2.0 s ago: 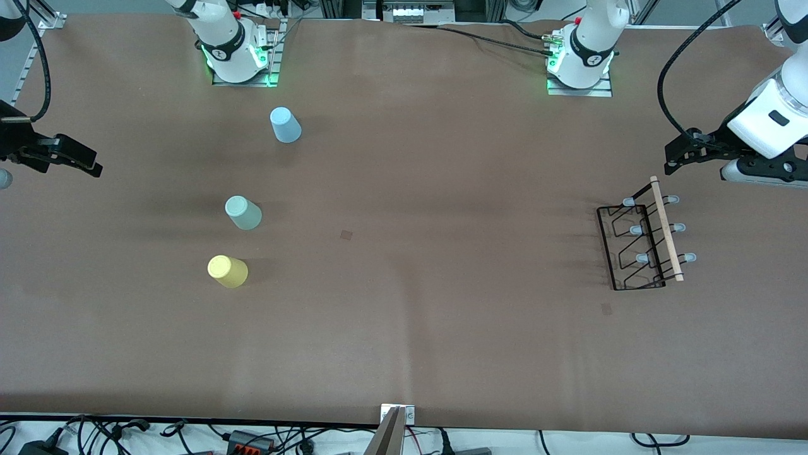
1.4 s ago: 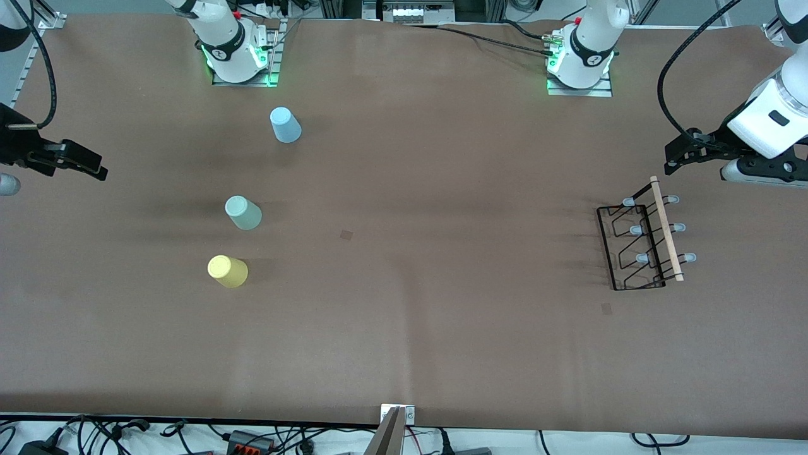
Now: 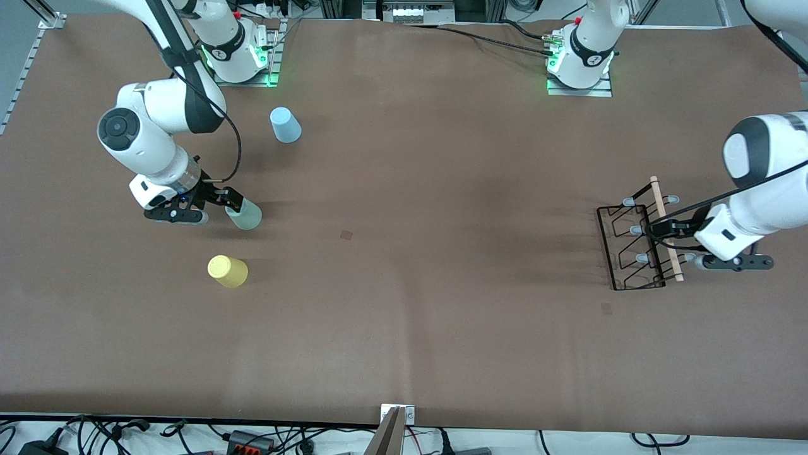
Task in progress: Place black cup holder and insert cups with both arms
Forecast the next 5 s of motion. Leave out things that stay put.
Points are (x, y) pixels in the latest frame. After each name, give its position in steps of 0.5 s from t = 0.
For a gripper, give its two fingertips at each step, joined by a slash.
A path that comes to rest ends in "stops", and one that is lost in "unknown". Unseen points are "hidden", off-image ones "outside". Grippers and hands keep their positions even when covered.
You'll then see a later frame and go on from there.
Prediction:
black wire cup holder with wooden handle: (643, 238) (643, 238) (640, 237) (609, 234) (514, 220) (428, 209) stops
pale green cup: (242, 212) (242, 212) (242, 212) (241, 212) (236, 212) (229, 212) (234, 209) (282, 178) (357, 162) (398, 164) (405, 163)
robot's left gripper: (655, 237)/(694, 237) (649, 232)/(673, 232) (656, 231)/(663, 231) (622, 225)/(629, 227) (498, 200)/(505, 202) (429, 195)/(436, 196) (415, 200)/(432, 201) (474, 196)/(517, 202) (591, 214)/(639, 222) (640, 194)/(691, 198) (645, 178)/(693, 181)
robot's right gripper: (203, 207)/(237, 210) (213, 213)/(245, 215) (221, 212)/(253, 214) (223, 211)/(254, 214) (229, 213)/(251, 214) (211, 209)/(236, 210) (216, 207)/(241, 208) (268, 168)/(293, 175) (356, 136)/(378, 147) (385, 156)/(406, 167) (392, 155)/(413, 165)

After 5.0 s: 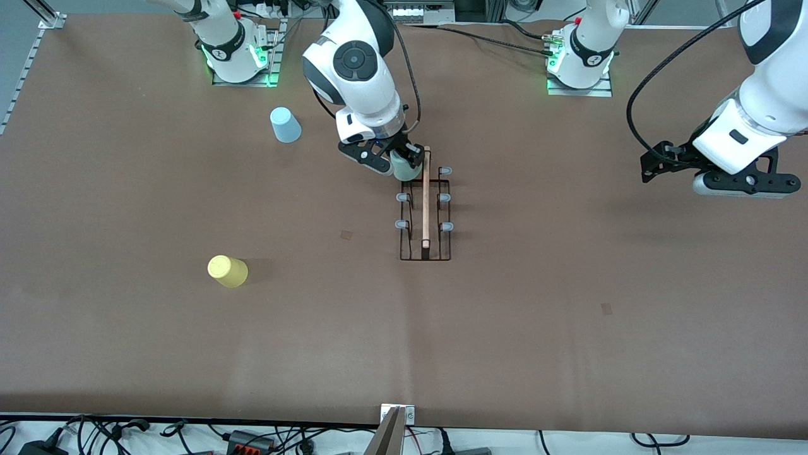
yellow cup: (227, 270) (227, 270) (227, 270) (227, 270) (227, 270) (227, 270) (230, 269) (247, 262) (356, 221) (392, 227) (404, 227)
robot's left gripper: (645, 178)/(693, 181) (643, 175)/(692, 178) (653, 178)/(705, 180) (657, 176)/(708, 178) stops
robot's right gripper: (392, 155)/(413, 165) (355, 167)/(386, 183) (217, 219)/(253, 224) (192, 253)/(229, 252) (197, 269)/(232, 265) (205, 271)/(239, 267) (212, 273)/(236, 270) (224, 260)/(250, 259) (347, 210)/(373, 215) (379, 219)/(404, 225) (388, 217)/(416, 223)

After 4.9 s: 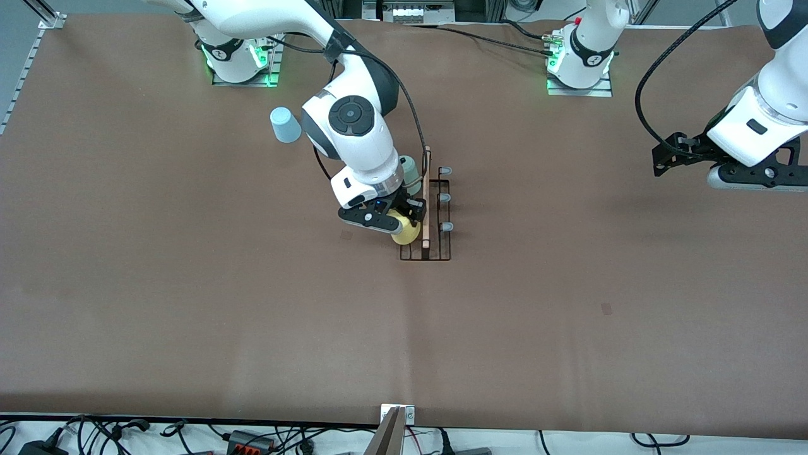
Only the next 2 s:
robot's right gripper: (389, 218)/(414, 224) (363, 222)/(399, 233) (150, 228)/(190, 240) (26, 177)/(74, 189) (26, 170)/(78, 175)

